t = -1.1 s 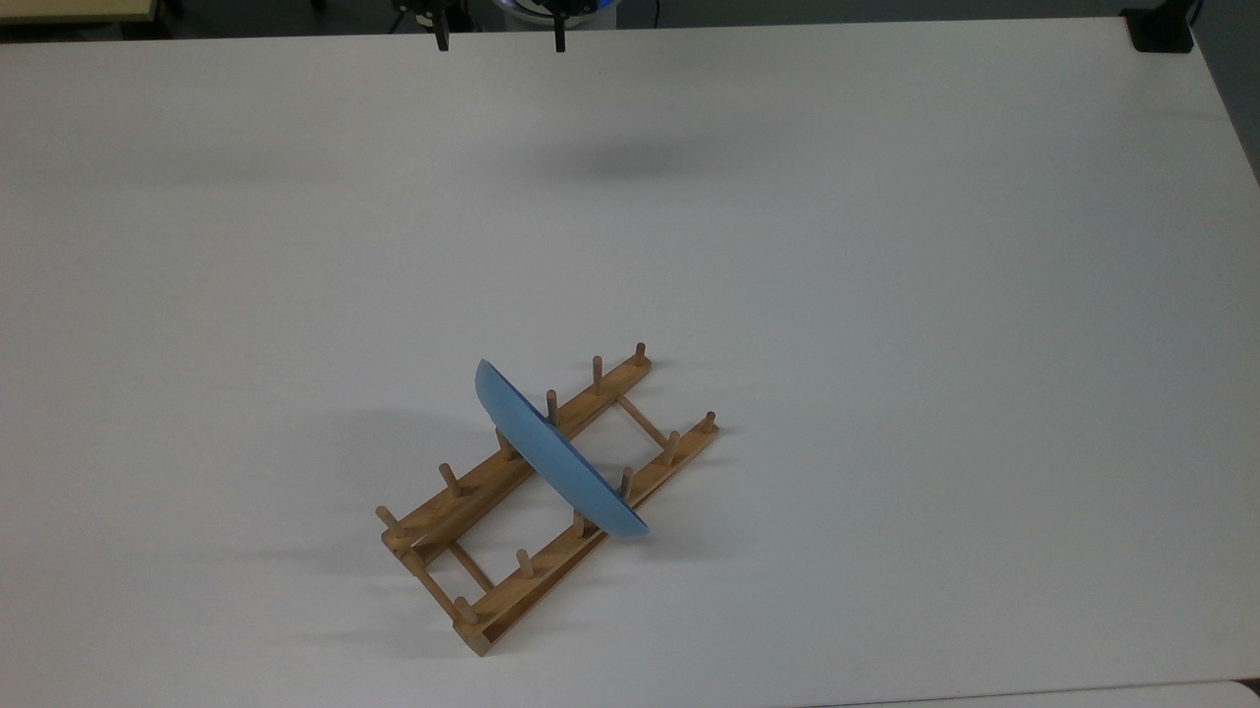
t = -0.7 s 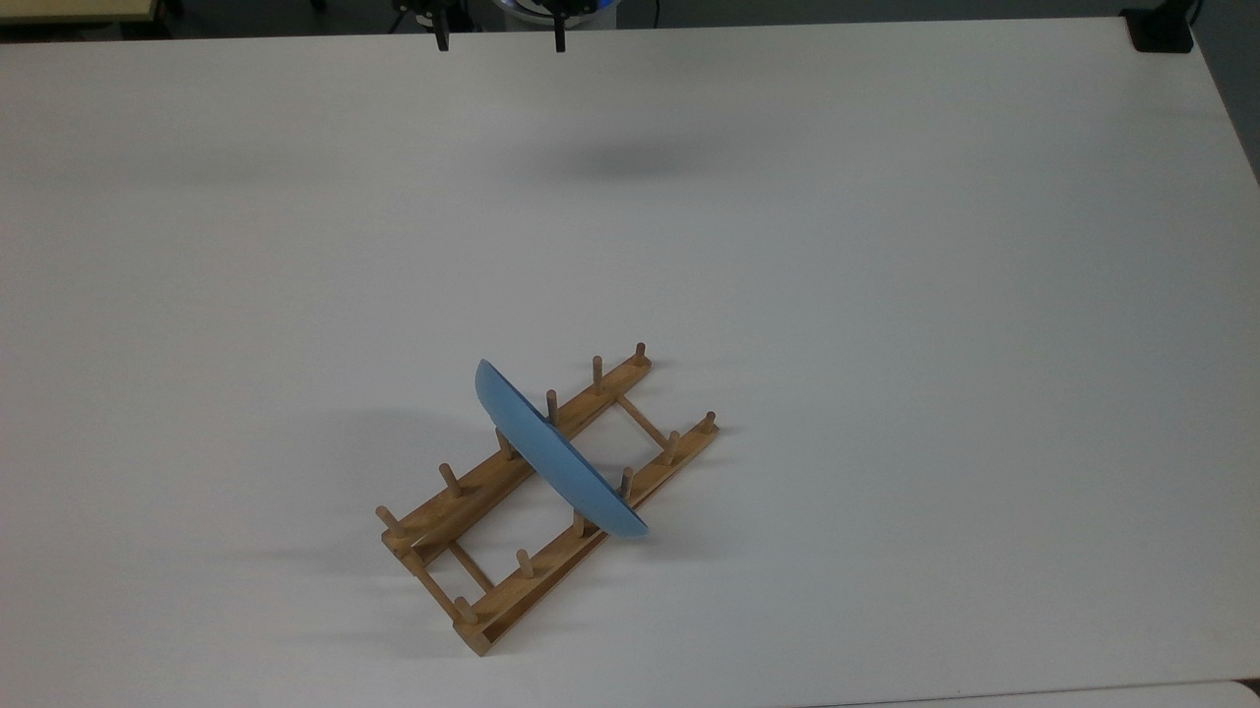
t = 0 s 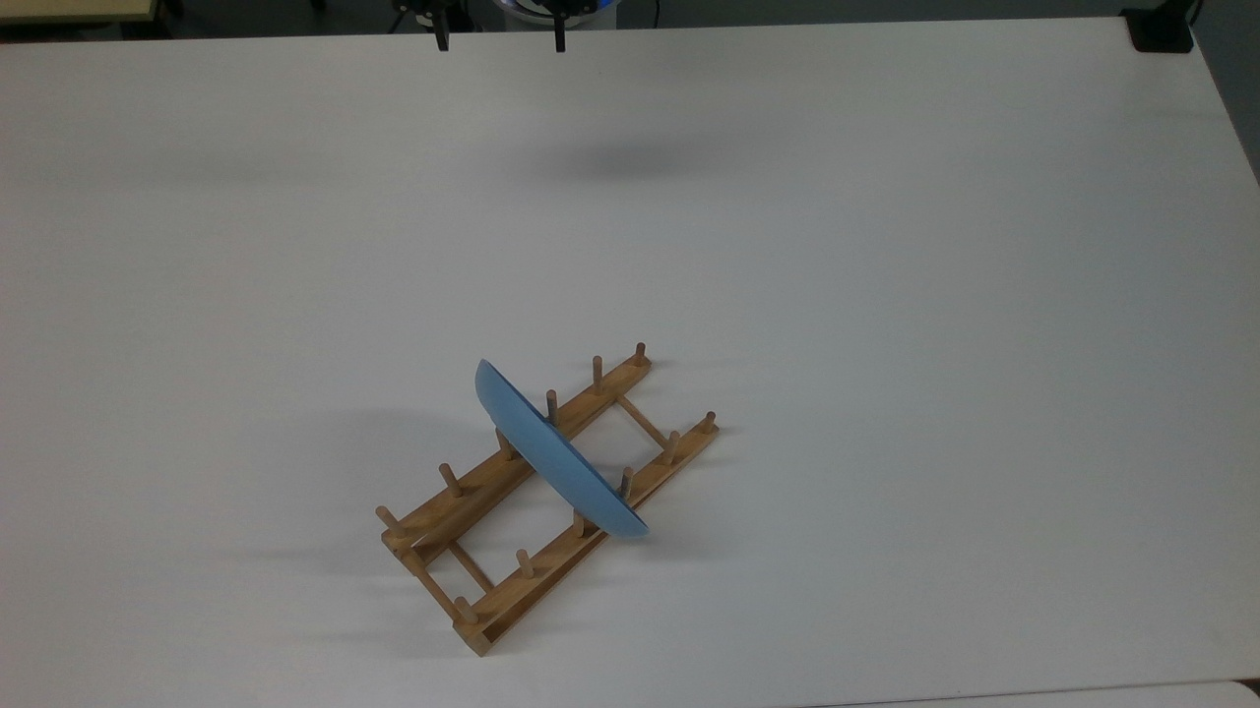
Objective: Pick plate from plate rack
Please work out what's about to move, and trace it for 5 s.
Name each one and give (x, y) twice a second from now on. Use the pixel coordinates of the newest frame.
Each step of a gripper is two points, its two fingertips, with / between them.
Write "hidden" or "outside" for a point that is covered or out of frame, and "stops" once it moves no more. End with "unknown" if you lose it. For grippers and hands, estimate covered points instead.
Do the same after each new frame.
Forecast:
gripper: (450, 46)/(556, 47) (450, 51)/(556, 51) (446, 115)/(555, 116) (442, 261)/(556, 265) (461, 356)/(529, 370) (483, 373)/(501, 377) (478, 374)/(489, 377) (459, 373)/(508, 384) (472, 379)/(487, 383) (467, 384)/(473, 385) (443, 367)/(449, 369)

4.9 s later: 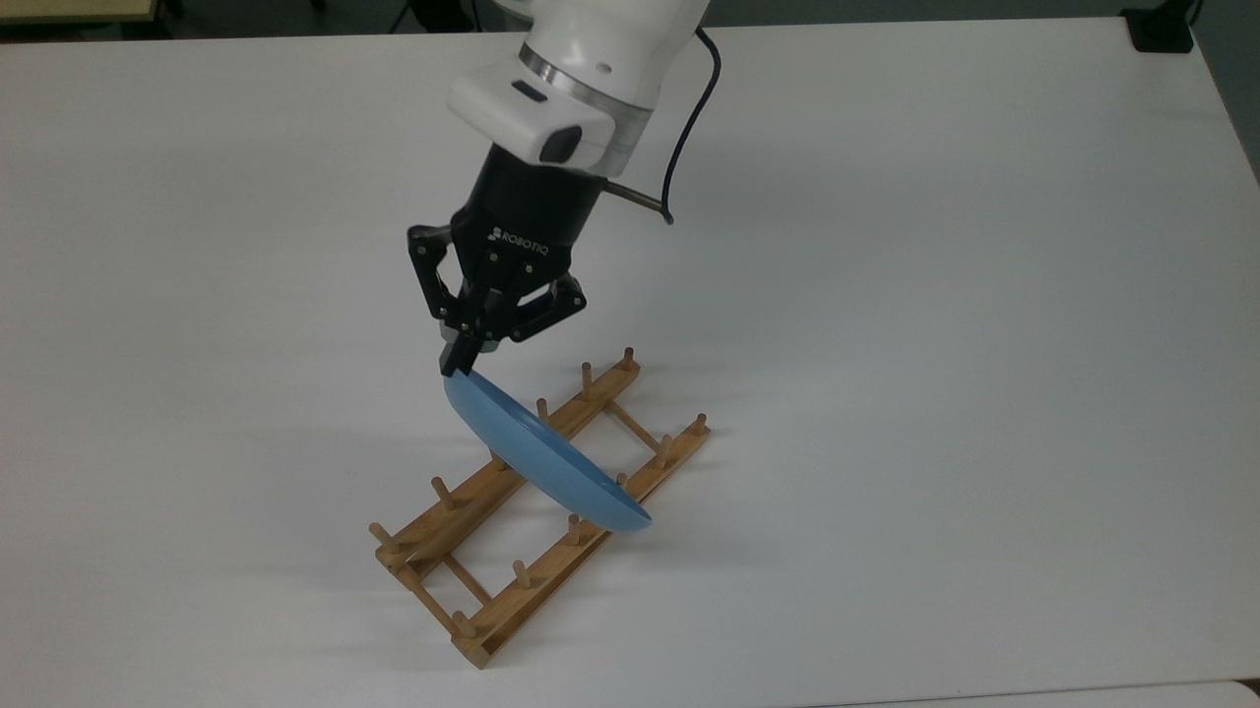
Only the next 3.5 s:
blue plate: (545, 452) (529, 433) (571, 412) (649, 295) (636, 165) (611, 166) (595, 191) (598, 185)
gripper: (447, 371)/(453, 373) (406, 344)/(412, 346) (447, 339)/(453, 341) (536, 276)/(541, 275) (548, 198)/(552, 195) (544, 216)/(546, 213) (523, 245)/(540, 224) (487, 249)/(558, 202)

